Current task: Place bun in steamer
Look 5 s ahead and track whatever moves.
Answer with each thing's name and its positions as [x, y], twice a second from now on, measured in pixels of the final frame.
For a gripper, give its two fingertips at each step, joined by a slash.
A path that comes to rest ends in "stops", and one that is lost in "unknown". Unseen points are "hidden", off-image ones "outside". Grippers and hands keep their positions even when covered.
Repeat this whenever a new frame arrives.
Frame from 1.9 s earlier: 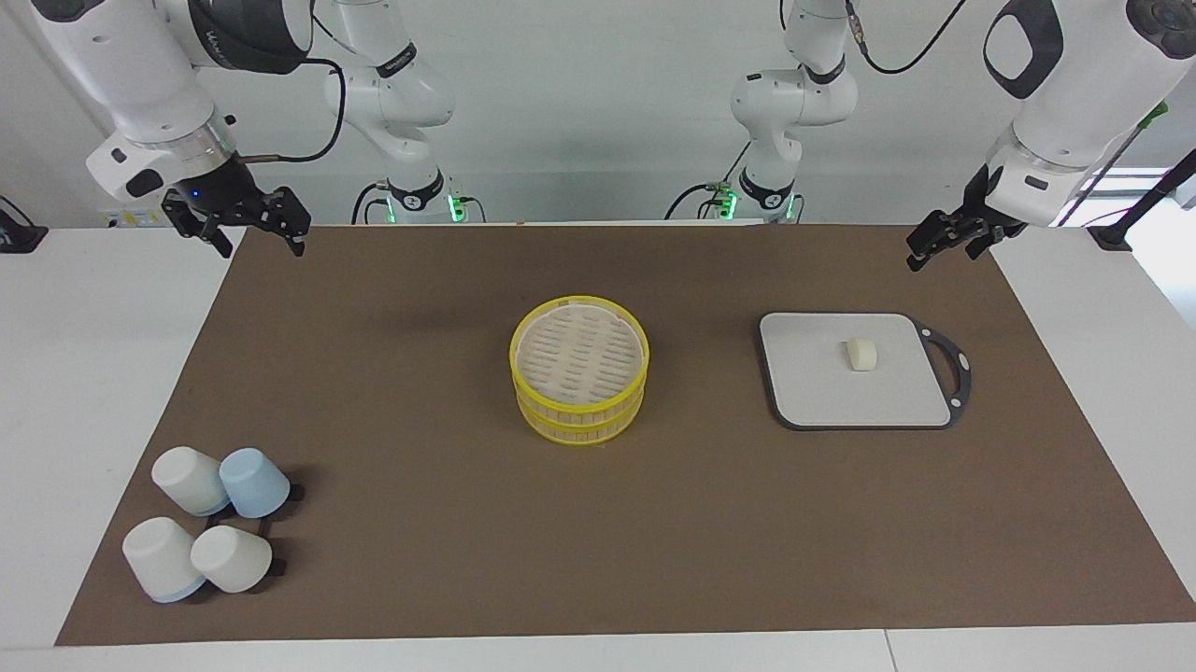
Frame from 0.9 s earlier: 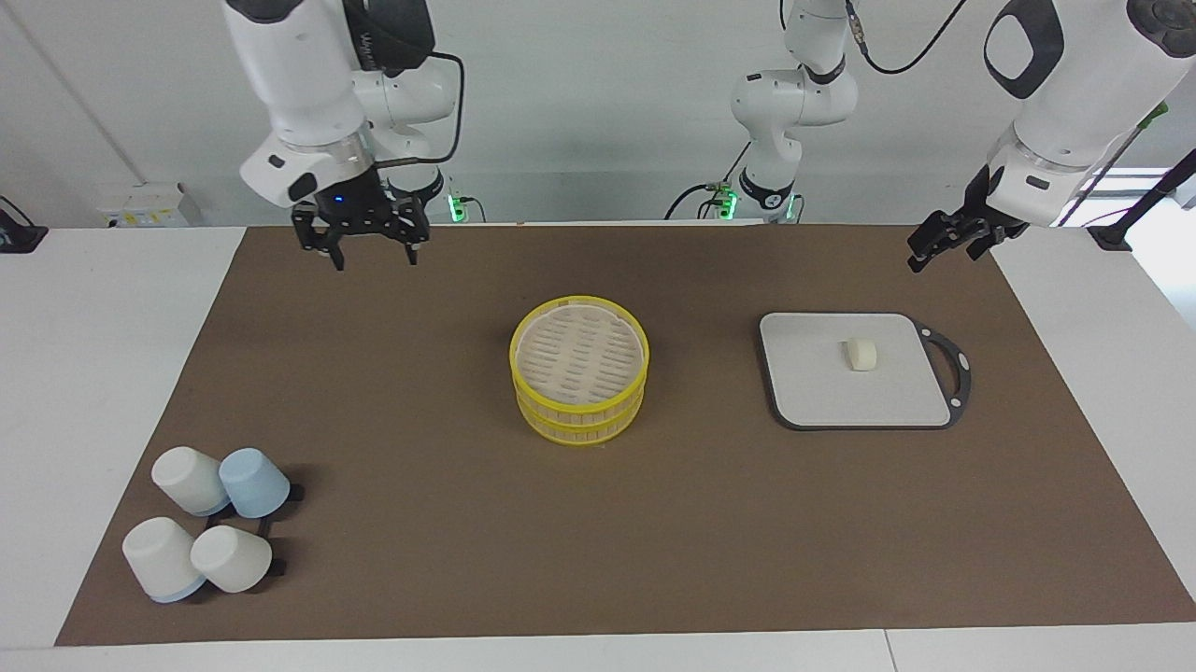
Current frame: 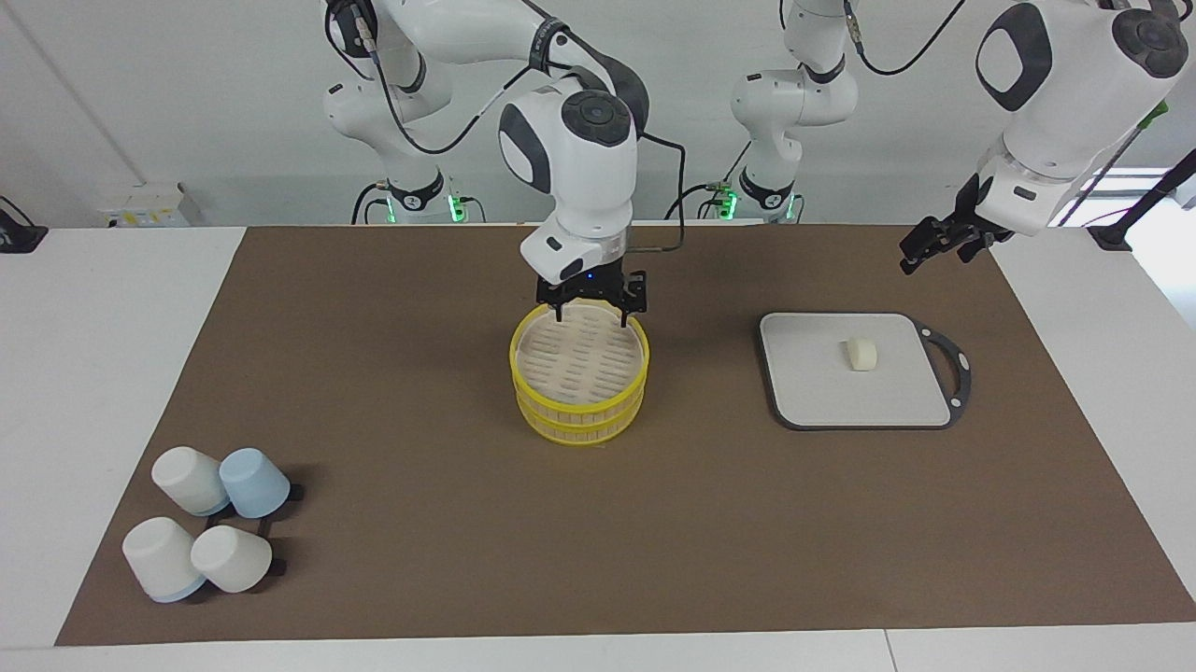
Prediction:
yellow-rimmed steamer lid: [579, 358] [579, 358] [579, 358] [579, 358] [574, 356] [538, 338] [367, 389] [318, 398] [318, 398] [310, 401] [293, 403]
small white bun: [861, 353] [861, 353] [861, 353] [861, 353] [861, 353] [862, 353] [869, 353] [862, 349] [759, 356] [656, 375] [606, 382]
robot's left gripper: [909, 269]/[963, 258] [903, 276]/[954, 265] [888, 304]/[937, 293] [857, 331]/[903, 322] [856, 353]/[899, 349] [851, 361]/[894, 358] [859, 360]/[876, 358] [854, 356]/[867, 354] [758, 363]/[771, 358] [647, 380]/[661, 374] [590, 389]/[605, 384]
robot's right gripper: [561, 319]/[619, 325] [607, 329]/[663, 332] [611, 339]/[666, 342] [617, 351]/[658, 354] [630, 357]/[648, 358] [613, 333]/[618, 333] [449, 370]/[456, 370] [402, 377]/[409, 377] [401, 377]/[408, 377] [394, 381]/[401, 381] [375, 385]/[381, 385]

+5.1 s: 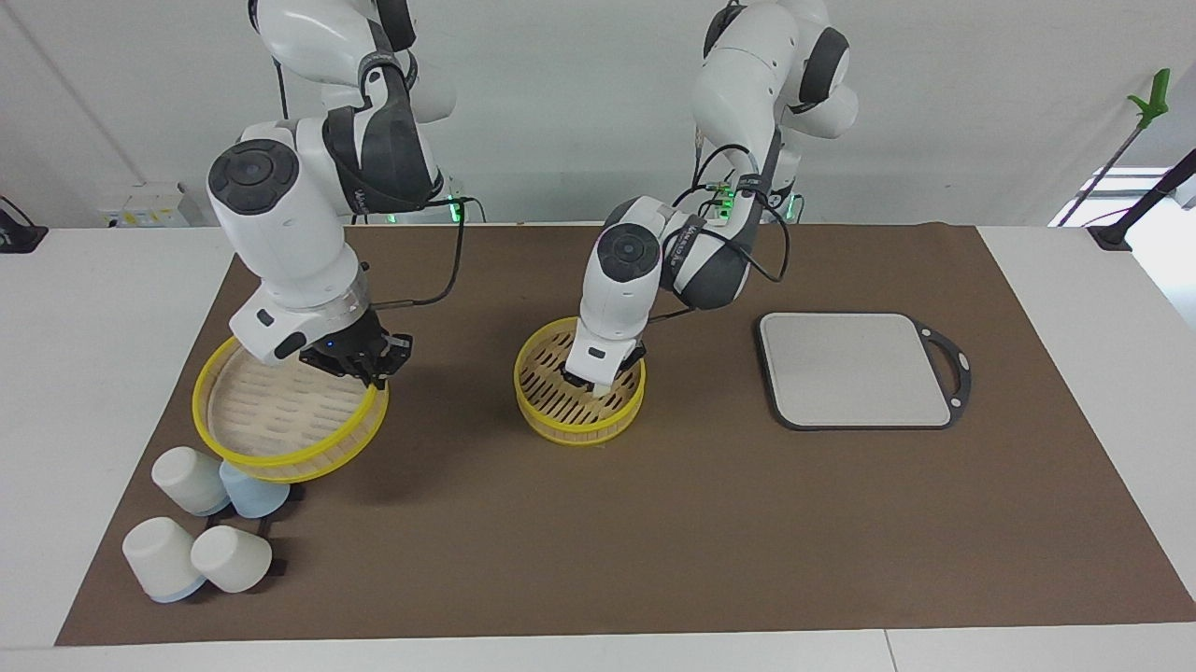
yellow-rimmed steamer lid: [290, 403] [292, 401] [305, 400] [319, 398] [381, 380] [520, 346] [567, 349] [578, 351] stops
small white bun: [598, 383] [585, 377] [581, 375] [577, 372] [576, 371] hidden hidden hidden hidden hidden hidden
robot's left gripper: [587, 388]/[602, 383] [571, 382]/[587, 377] [557, 378]/[589, 368] [567, 380]/[615, 363] [670, 395]/[714, 367] [768, 359]/[812, 331] [824, 301]/[871, 281] [847, 282]/[897, 267] [848, 281]/[898, 266] [890, 279]/[940, 268] [890, 262]/[943, 254]
robot's right gripper: [374, 385]/[380, 385] [375, 383]/[381, 383] [378, 387]/[384, 387] [398, 382]/[404, 382] [468, 366]/[473, 366] [589, 345]/[594, 345] [636, 355]/[642, 356] [645, 358]/[650, 359] [643, 367]/[648, 368] stops

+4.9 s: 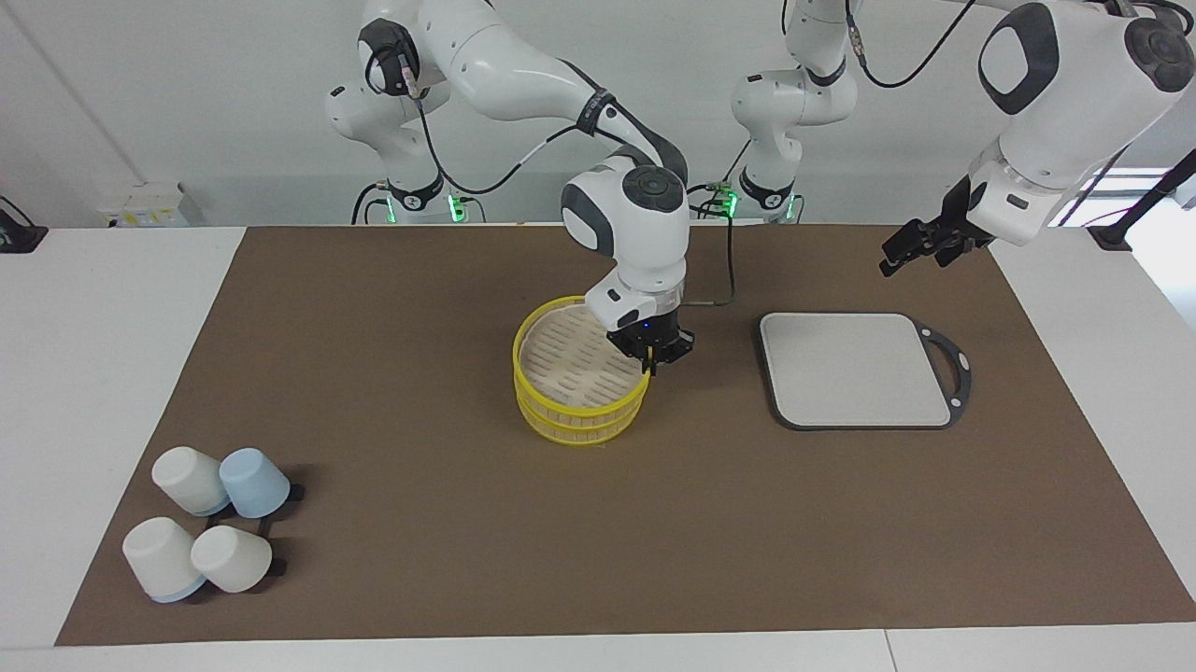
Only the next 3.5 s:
robot's left gripper: [888, 271]/[939, 262] [887, 245]/[939, 238] [887, 251]/[938, 244] stops
robot's right gripper: [647, 373]/[652, 373] [644, 370]/[649, 371] [642, 369]/[648, 370] [609, 359]/[658, 367] [429, 338]/[497, 334] [306, 311]/[377, 305] [260, 283]/[329, 281] [257, 271]/[323, 271]

